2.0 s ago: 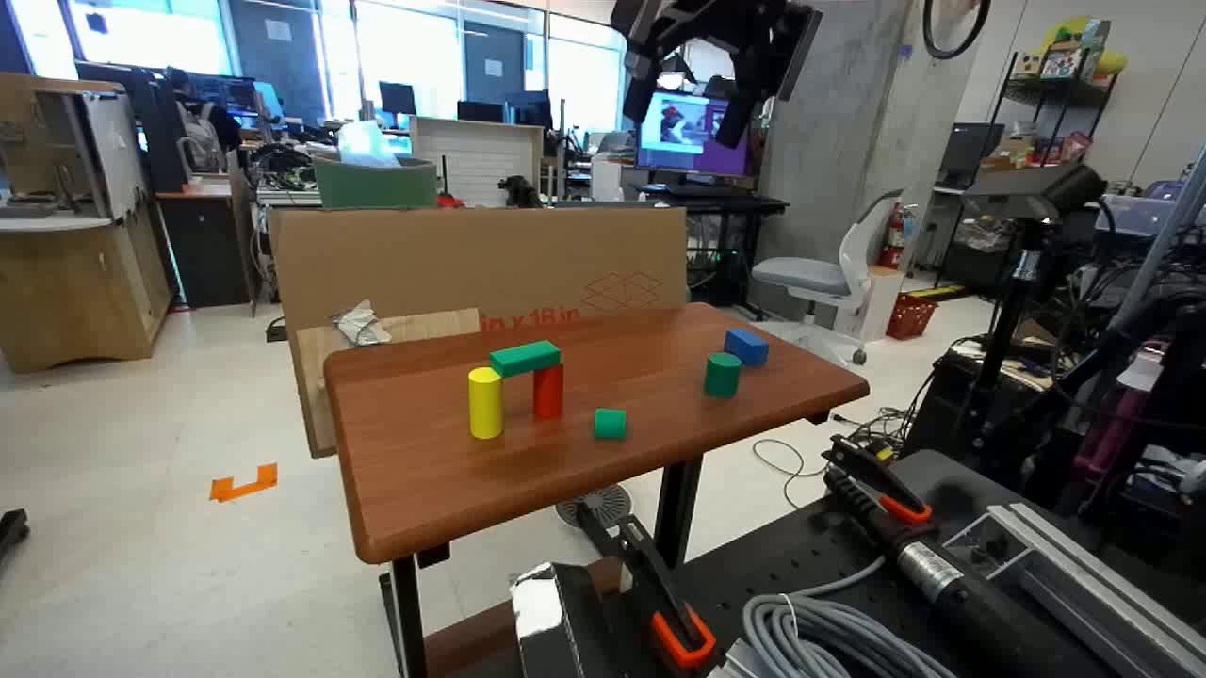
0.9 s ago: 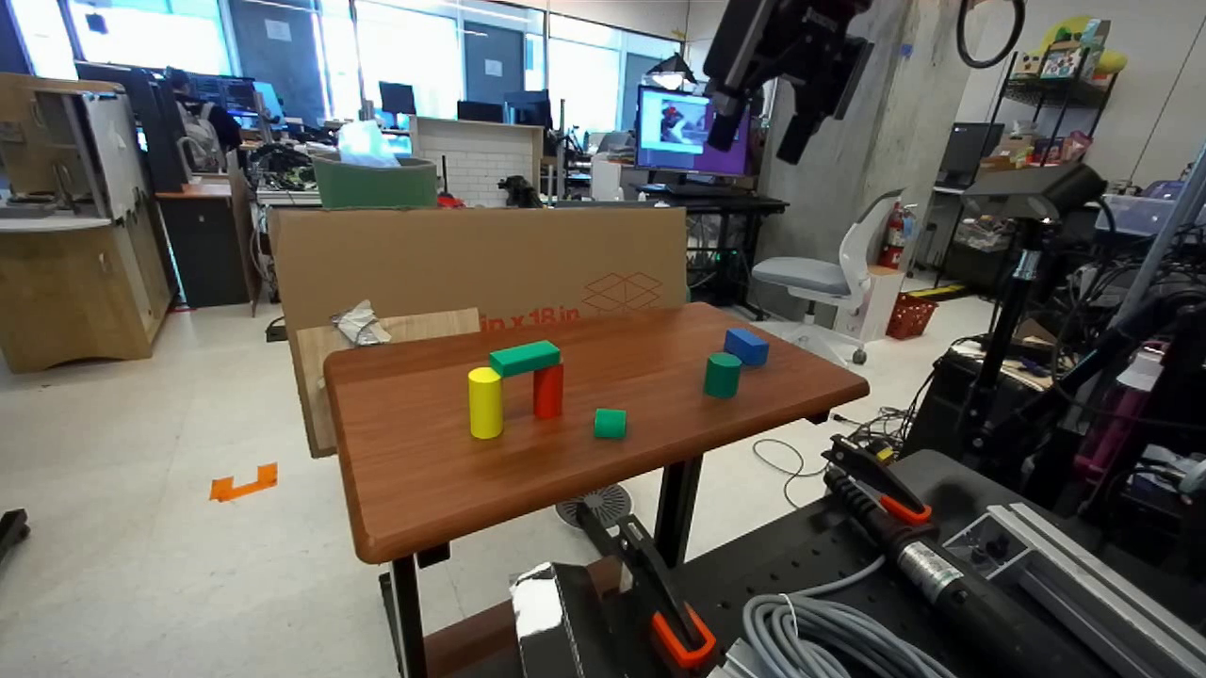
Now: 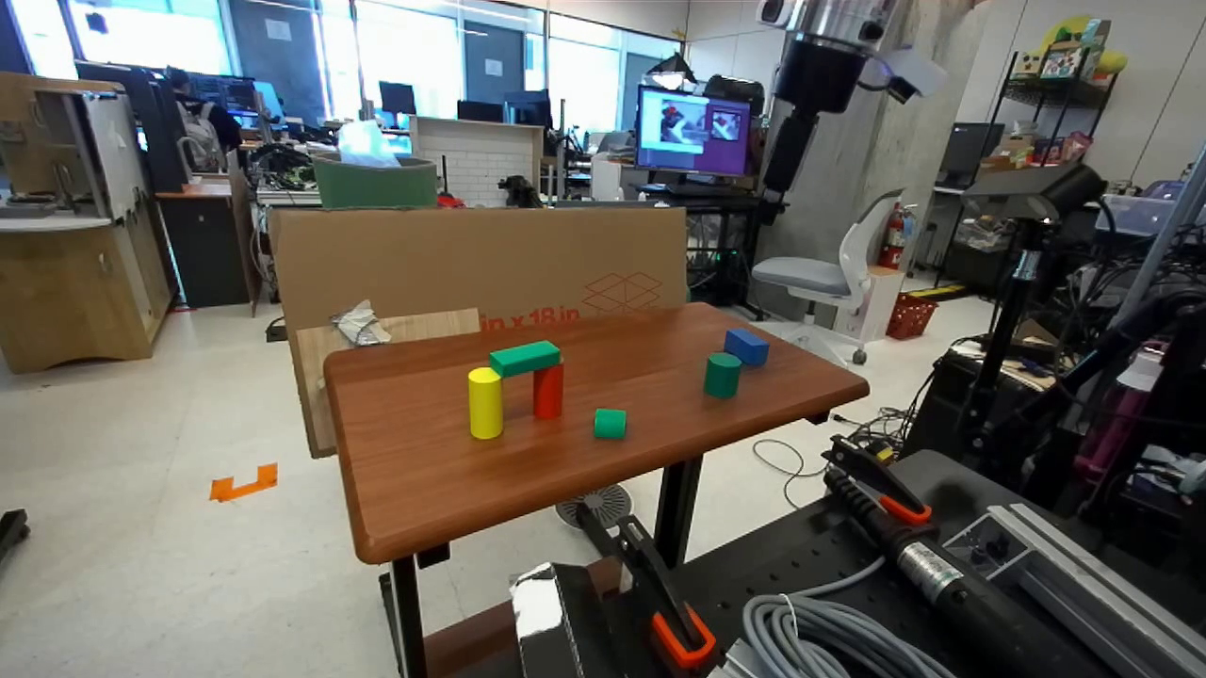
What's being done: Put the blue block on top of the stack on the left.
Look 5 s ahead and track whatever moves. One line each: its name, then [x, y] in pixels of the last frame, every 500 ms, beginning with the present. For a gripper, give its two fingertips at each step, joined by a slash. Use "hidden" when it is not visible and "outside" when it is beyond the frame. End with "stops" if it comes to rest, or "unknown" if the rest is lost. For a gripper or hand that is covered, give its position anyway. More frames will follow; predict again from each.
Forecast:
blue rectangular block: [746, 348] [746, 348] [746, 348] [746, 348] [746, 348] [746, 348] [746, 348] [732, 332] [693, 267] [668, 231] [660, 251]
gripper: [769, 205]/[763, 224] [732, 219]/[750, 244] [725, 242]/[751, 269] [732, 297]/[761, 323] [739, 312]/[769, 337] [742, 326]/[771, 351] [738, 344]/[761, 367] [730, 337]/[745, 357] [694, 259]/[687, 275] [687, 237]/[656, 247] [685, 263]/[634, 266]

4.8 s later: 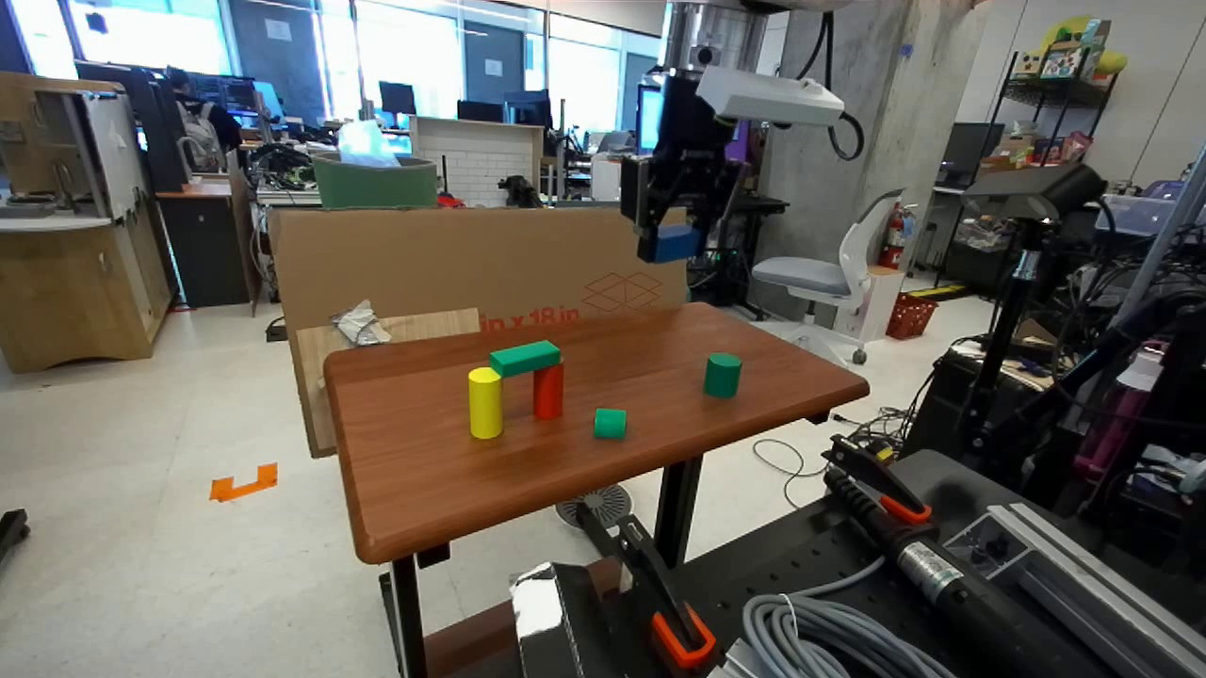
blue rectangular block: [671, 243] [644, 264] [622, 281] [605, 287] [586, 266] [568, 256] [554, 301] [542, 328] [531, 333] stops
gripper: [692, 254]/[648, 260] [672, 276]/[613, 280] [652, 293]/[589, 301] [636, 297]/[574, 308] [612, 269]/[552, 276] [600, 267]/[540, 274] [586, 313]/[528, 326] [575, 335]/[517, 351] [564, 338]/[504, 353] [565, 335]/[488, 356] [572, 305]/[490, 325]

